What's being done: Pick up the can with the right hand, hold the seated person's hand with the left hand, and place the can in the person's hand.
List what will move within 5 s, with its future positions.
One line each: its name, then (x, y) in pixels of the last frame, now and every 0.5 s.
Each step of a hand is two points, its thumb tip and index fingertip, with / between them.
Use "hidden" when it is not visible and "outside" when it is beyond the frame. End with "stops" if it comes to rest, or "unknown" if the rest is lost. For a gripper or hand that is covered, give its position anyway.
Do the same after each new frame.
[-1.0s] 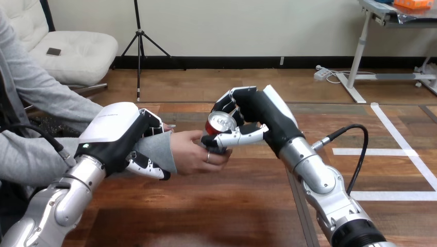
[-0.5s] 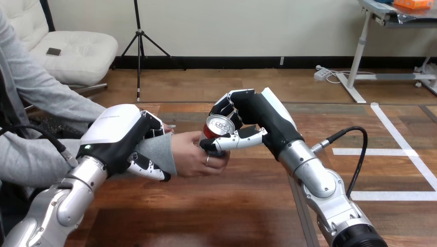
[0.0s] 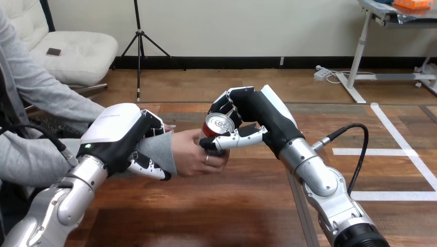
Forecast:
red and silver can: (217, 134) (216, 132) (214, 126) (215, 111) (217, 97) (219, 94) (212, 111) (197, 140) (180, 162) (171, 166) (162, 170)
left robot hand: (169, 177)/(164, 137) (170, 175)/(165, 135) (170, 171)/(165, 130) (178, 160)/(173, 115) (183, 149)/(179, 102) (180, 139)/(174, 94) (169, 130)/(164, 89) (155, 129)/(148, 85) (133, 142)/(130, 102) (120, 158)/(129, 117) (108, 173)/(128, 131)
right robot hand: (200, 143)/(208, 114) (200, 140)/(207, 111) (201, 131)/(206, 101) (205, 113)/(207, 86) (214, 94)/(211, 73) (245, 72)/(223, 64) (273, 64)/(239, 60) (299, 78)/(257, 68) (320, 106)/(276, 88) (330, 127)/(284, 106) (341, 147)/(293, 124)
human hand on the right: (207, 132)/(229, 151) (206, 130)/(229, 149) (203, 126)/(228, 143) (206, 115)/(233, 129) (208, 105)/(238, 116) (208, 100)/(239, 110) (203, 114)/(231, 126) (187, 141)/(214, 154) (170, 161)/(196, 177) (162, 166)/(188, 180) (153, 172)/(180, 183)

